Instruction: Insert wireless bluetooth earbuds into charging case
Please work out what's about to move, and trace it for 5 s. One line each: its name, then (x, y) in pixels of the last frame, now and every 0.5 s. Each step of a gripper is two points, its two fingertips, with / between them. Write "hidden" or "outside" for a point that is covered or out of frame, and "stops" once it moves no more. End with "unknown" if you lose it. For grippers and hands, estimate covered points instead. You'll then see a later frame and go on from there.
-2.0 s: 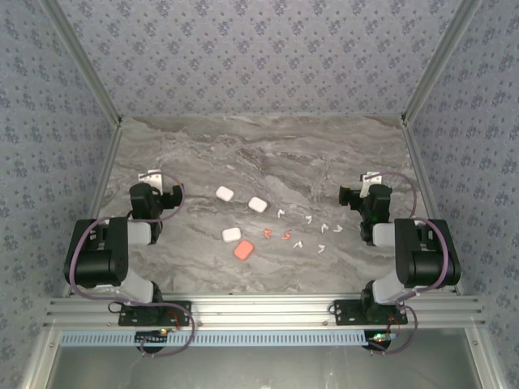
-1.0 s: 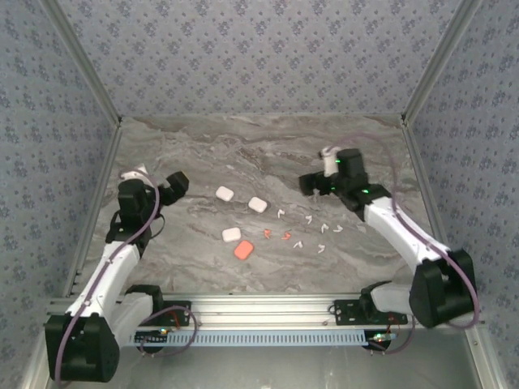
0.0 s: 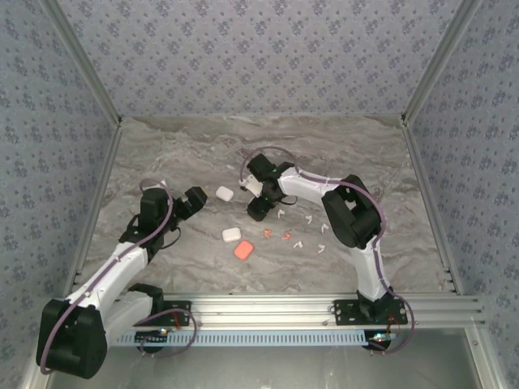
white charging case: hidden (257, 204) (260, 194) (259, 185) (257, 183) (257, 182) (258, 180) (261, 178) (261, 176) (260, 177) (258, 179)
robot's left gripper: (182, 204)/(201, 190) (182, 202)/(201, 188) (206, 186)/(222, 179) (241, 186)/(252, 187) (253, 185)/(259, 186) (256, 184)/(258, 184) (256, 176)/(258, 178) (260, 176)/(262, 179) (258, 174)/(260, 177) (259, 176)/(261, 179) (255, 180)/(257, 185)
robot's right gripper: (254, 215)/(266, 201) (257, 212)/(262, 203) (262, 200)/(267, 190) (260, 194)/(265, 182) (257, 196)/(261, 184) (257, 200)/(264, 180) (278, 193)/(291, 169) (271, 182)/(281, 164) (267, 172)/(277, 156) (279, 163)/(291, 150) (310, 200)/(328, 200)

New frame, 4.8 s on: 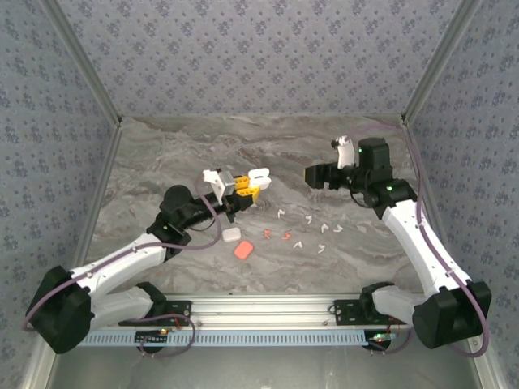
white charging case: (259, 179) (261, 183) (262, 185) (261, 185) (260, 184) (260, 185) (263, 186) (266, 187) stops
white earbud: (281, 213) (281, 213) (281, 213) (281, 213) (281, 213) hidden hidden (299, 173) (280, 180) (270, 182) (267, 184)
robot's left gripper: (256, 180)/(258, 184) (258, 184)/(261, 189) (258, 186)/(261, 191) (257, 186)/(260, 191) (257, 185)/(259, 190) (257, 186)/(259, 191) (257, 186)/(260, 191) (262, 187)/(265, 192) (270, 188)/(272, 193) stops
robot's right gripper: (304, 173)/(322, 168) (307, 213)/(322, 214) (280, 206)/(292, 204) (268, 208)/(278, 205) (272, 213)/(279, 210) (275, 214)/(281, 212) (283, 217)/(286, 216) (300, 177)/(302, 175) (278, 182)/(280, 179) (271, 184)/(272, 180) (268, 189)/(270, 184)

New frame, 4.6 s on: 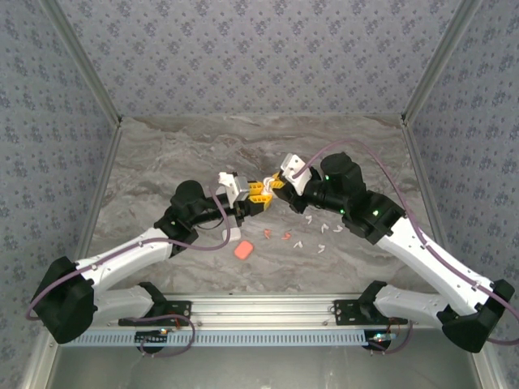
white earbud: (309, 219) (309, 219) (309, 219) (309, 219) (309, 219) (309, 219) (310, 219) hidden (305, 171) (298, 173) (291, 176)
robot's right gripper: (270, 184)/(271, 181) (267, 192)/(271, 183) (293, 165)/(305, 154) (307, 198)/(318, 197) (305, 216)/(314, 216) (304, 218)/(311, 218) (305, 218)/(310, 217) (307, 193)/(311, 192) (301, 173)/(304, 169) (290, 176)/(293, 171) (287, 180)/(290, 176)

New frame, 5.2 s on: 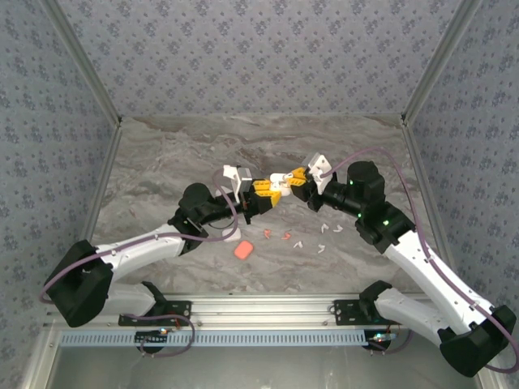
white charging case: (281, 185) (281, 186) (281, 186) (281, 186) (281, 186) (281, 184) (282, 183) (282, 185) (282, 181) (281, 174) (269, 160)
white earbud: (288, 177) (286, 179) (285, 182) (285, 184) (285, 187) (286, 185) (286, 184) hidden hidden hidden hidden
robot's left gripper: (279, 185)/(281, 189) (279, 185)/(281, 189) (279, 186)/(281, 191) (279, 186)/(281, 191) (279, 186)/(281, 191) (279, 184)/(281, 188) (279, 182)/(281, 187) (280, 182)/(282, 186) (280, 182)/(282, 187) (278, 172)/(281, 175) (269, 158)/(272, 157)
robot's right gripper: (287, 181)/(290, 176) (285, 184)/(288, 179) (285, 186)/(288, 180) (285, 187)/(288, 180) (284, 188)/(289, 179) (286, 186)/(297, 167) (286, 181)/(297, 165) (278, 196)/(285, 175) (282, 193)/(295, 171) (316, 175)/(341, 172) (324, 176)/(350, 179)

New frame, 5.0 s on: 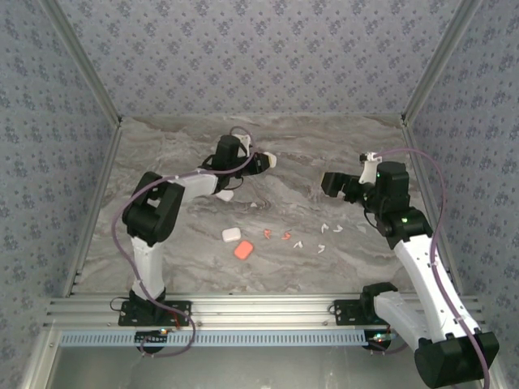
white charging case: (225, 194) (225, 194) (225, 194) (225, 194) (225, 194) (225, 194) (225, 194) hidden hidden hidden (253, 174)
robot's left gripper: (268, 158)/(271, 157) (270, 166)/(273, 164) (265, 166)/(274, 162) (246, 151)/(262, 146) (200, 165)/(224, 157) (161, 187)/(181, 171) (159, 189)/(179, 173) (158, 191)/(178, 174) (157, 191)/(177, 174) (168, 187)/(186, 175) (218, 171)/(230, 170)
robot's right gripper: (324, 176)/(350, 179) (324, 179)/(350, 182) (324, 180)/(350, 182) (321, 185)/(347, 185) (286, 195)/(310, 189) (236, 195)/(255, 183) (222, 197)/(238, 184) (217, 204)/(230, 190) (219, 202)/(227, 193) (237, 195)/(244, 186) (255, 188)/(261, 175)

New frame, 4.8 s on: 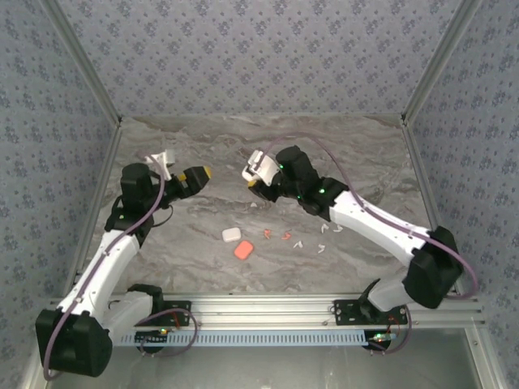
white charging case: (250, 173) (258, 176) (259, 176) (260, 175) (264, 172) (265, 172) (266, 172) (263, 173) (259, 176) stops
robot's left gripper: (193, 173)/(208, 168) (240, 172)/(250, 174) (256, 177)/(261, 178) (259, 174)/(261, 175) (264, 170)/(266, 174) (265, 170)/(267, 174) (265, 172)/(267, 175) (261, 177)/(264, 181) (255, 176)/(258, 180) stops
robot's right gripper: (249, 183)/(256, 172) (258, 187)/(263, 174) (256, 188)/(262, 175) (263, 189)/(276, 164) (273, 181)/(286, 160) (272, 176)/(283, 158) (271, 162)/(282, 148) (295, 157)/(310, 148) (316, 208)/(330, 208) (313, 217)/(326, 217) (315, 223)/(327, 223)

